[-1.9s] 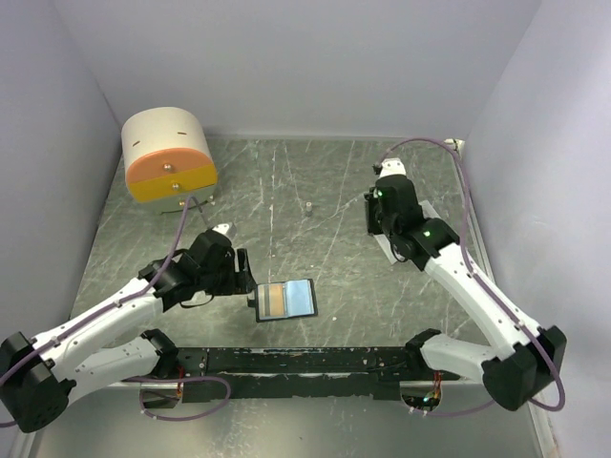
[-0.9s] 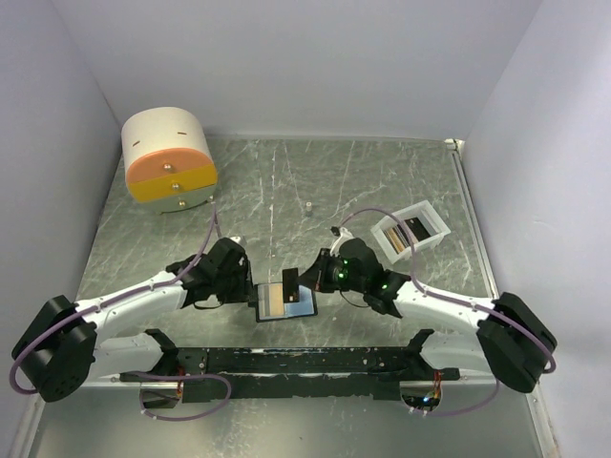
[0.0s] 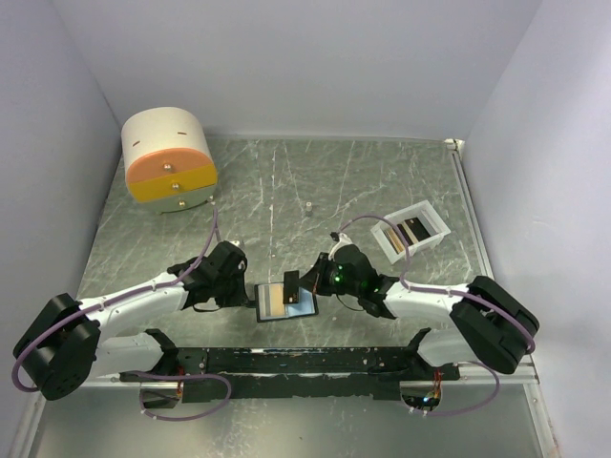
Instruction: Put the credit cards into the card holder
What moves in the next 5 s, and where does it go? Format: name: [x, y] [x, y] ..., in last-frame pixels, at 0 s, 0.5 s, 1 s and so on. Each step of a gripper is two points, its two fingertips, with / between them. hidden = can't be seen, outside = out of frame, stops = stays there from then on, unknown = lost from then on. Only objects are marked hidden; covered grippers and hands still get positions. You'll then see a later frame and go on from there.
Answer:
black credit card: [291, 287] [291, 290] [290, 295] [289, 298] [286, 299] [281, 301] [281, 301] [275, 301] stops
robot's left gripper: [248, 302]/[248, 302] [247, 305]/[247, 305] [247, 305]/[247, 305] [246, 305]/[246, 305] [247, 305]/[247, 305] [247, 305]/[247, 305] [247, 305]/[247, 305] [248, 304]/[248, 304] [249, 304]/[249, 304] [245, 292]/[258, 291] [246, 262]/[265, 263]
robot's right gripper: [297, 282]/[298, 282] [298, 285]/[299, 285] [298, 289]/[298, 289] [296, 294]/[297, 294] [291, 294]/[292, 295] [284, 295]/[291, 295] [283, 295]/[292, 295] [276, 297]/[286, 297] [272, 300]/[281, 299] [292, 263]/[303, 260] [363, 230]/[374, 229]

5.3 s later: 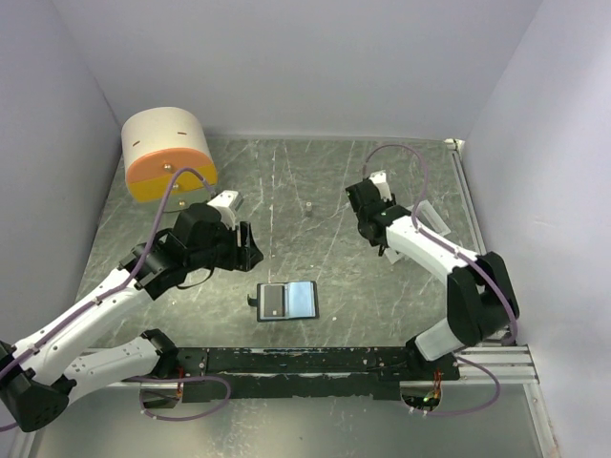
robot's right gripper: [388, 226]/[397, 225] [409, 226]/[417, 225] [404, 227]/[416, 226] [401, 226]/[415, 226] [396, 224]/[402, 224] [398, 221]/[412, 221] [401, 224]/[403, 224] [402, 221]/[403, 221] [410, 219]/[411, 219] [419, 219]/[420, 219] [419, 222]/[421, 222]

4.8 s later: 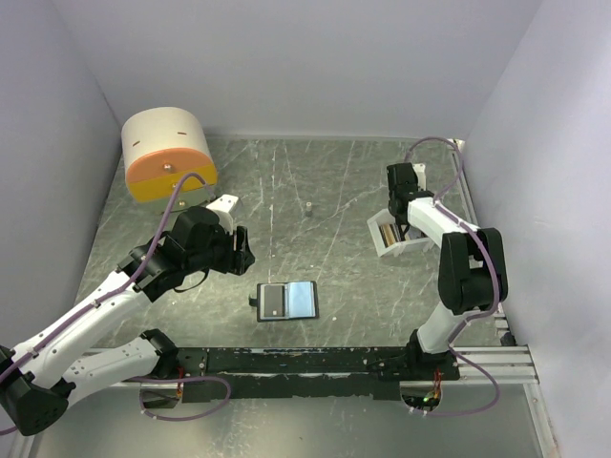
black credit card: [402, 230] [402, 230] [402, 230] [403, 230] [404, 229] [407, 224] [404, 206] [357, 226] [310, 251] [295, 260] [288, 272]
robot's left gripper: [235, 252]/[254, 258] [235, 252]/[254, 258] [234, 253]/[253, 258] [233, 253]/[252, 258] [233, 253]/[252, 258] [231, 251]/[249, 256] [231, 253]/[248, 255] [261, 256]/[273, 256] [275, 268]/[287, 265] [286, 264]/[290, 263] [285, 270]/[285, 270]
robot's right gripper: [420, 220]/[422, 220] [417, 224]/[420, 224] [415, 227]/[418, 227] [415, 232]/[416, 232] [419, 225]/[420, 224] [420, 217]/[422, 217] [410, 208]/[411, 208] [363, 221]/[364, 221] [316, 250]/[316, 250] [304, 258]/[305, 258] [304, 265]/[305, 265]

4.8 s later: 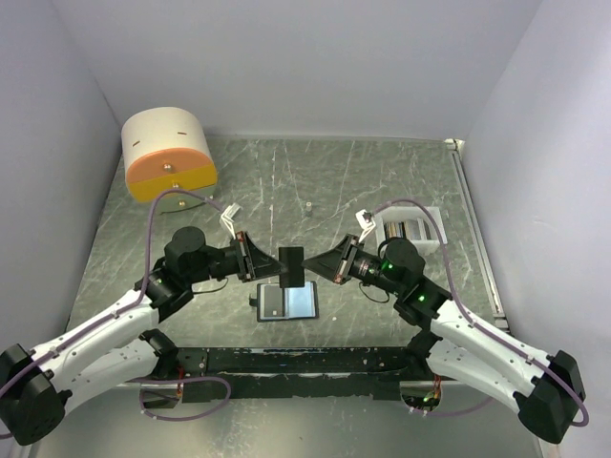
black credit card: [291, 267] [284, 280] [279, 294] [276, 305] [278, 306] [281, 303] [282, 302] [283, 302] stops
robot's left gripper: [287, 267]/[287, 267] [281, 276]/[281, 276] [276, 297]/[276, 297] [274, 306]/[274, 306] [276, 305]/[276, 305] [279, 303]/[279, 303] stops
robot's right gripper: [303, 263]/[303, 263] [308, 264]/[314, 265] [309, 281]/[318, 282] [306, 291]/[314, 290] [307, 295]/[313, 294] [309, 295]/[313, 294] [311, 295]/[315, 294] stops

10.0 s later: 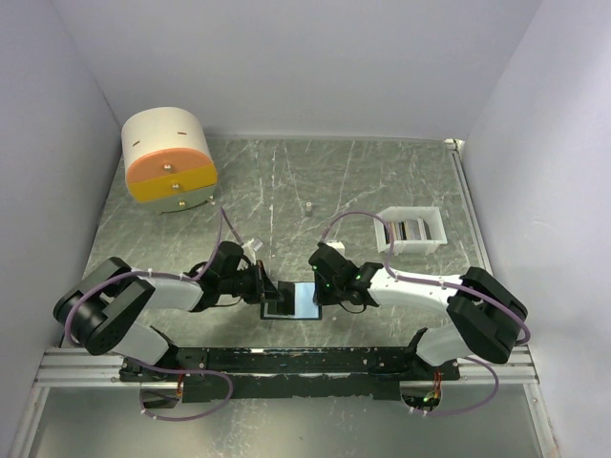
black card holder with blue sleeves: [291, 301] [291, 301] [291, 301] [291, 301] [291, 301] [291, 301] [292, 302] [292, 302] [289, 301] [284, 301] [277, 297]
black credit card: [278, 301] [278, 301] [278, 301] [278, 301] [278, 301] [278, 301] [278, 302] [279, 302] [276, 302] [271, 301] [264, 297]

